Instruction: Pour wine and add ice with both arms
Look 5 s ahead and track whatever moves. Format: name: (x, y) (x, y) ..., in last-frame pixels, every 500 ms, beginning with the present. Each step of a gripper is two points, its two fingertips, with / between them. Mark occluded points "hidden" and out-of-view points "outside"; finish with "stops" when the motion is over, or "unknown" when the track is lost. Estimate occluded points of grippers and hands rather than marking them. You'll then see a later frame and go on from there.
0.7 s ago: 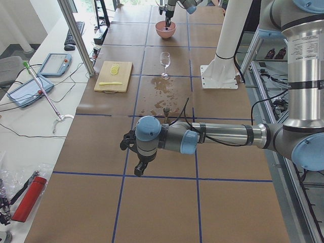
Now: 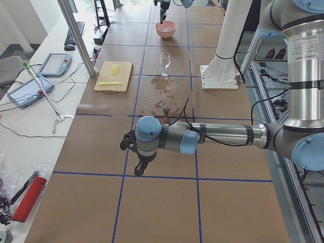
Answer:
clear ice cube: (161, 23) (160, 28) (160, 36) (165, 47) (166, 50) (167, 53) (166, 58) (165, 63) stops
robot's left gripper: (141, 173)/(151, 157) (141, 172)/(151, 156) (141, 171)/(151, 156) (140, 171)/(151, 156) (141, 171)/(151, 156) (141, 171)/(151, 156) (141, 172)/(151, 156) (141, 172)/(151, 157) (147, 178)/(156, 162) (155, 182)/(160, 164) (154, 180)/(160, 162)
robot's right gripper: (162, 25)/(161, 24) (157, 26)/(156, 25) (161, 37)/(161, 36) (165, 50)/(165, 49) (166, 54)/(166, 53) (167, 54)/(167, 52) (168, 55)/(167, 49) (164, 49)/(164, 43) (156, 32)/(154, 26) (155, 14)/(151, 9) (160, 3)/outside

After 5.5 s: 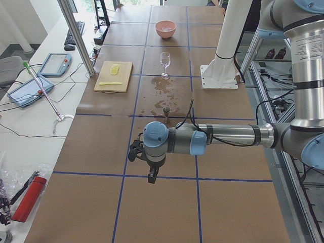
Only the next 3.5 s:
robot's left gripper: (154, 179)/(159, 161) (154, 179)/(159, 161) (160, 180)/(163, 162) stops
robot's right gripper: (166, 2)/outside (168, 1)/outside (172, 3)/outside (169, 5)/(168, 0) stops

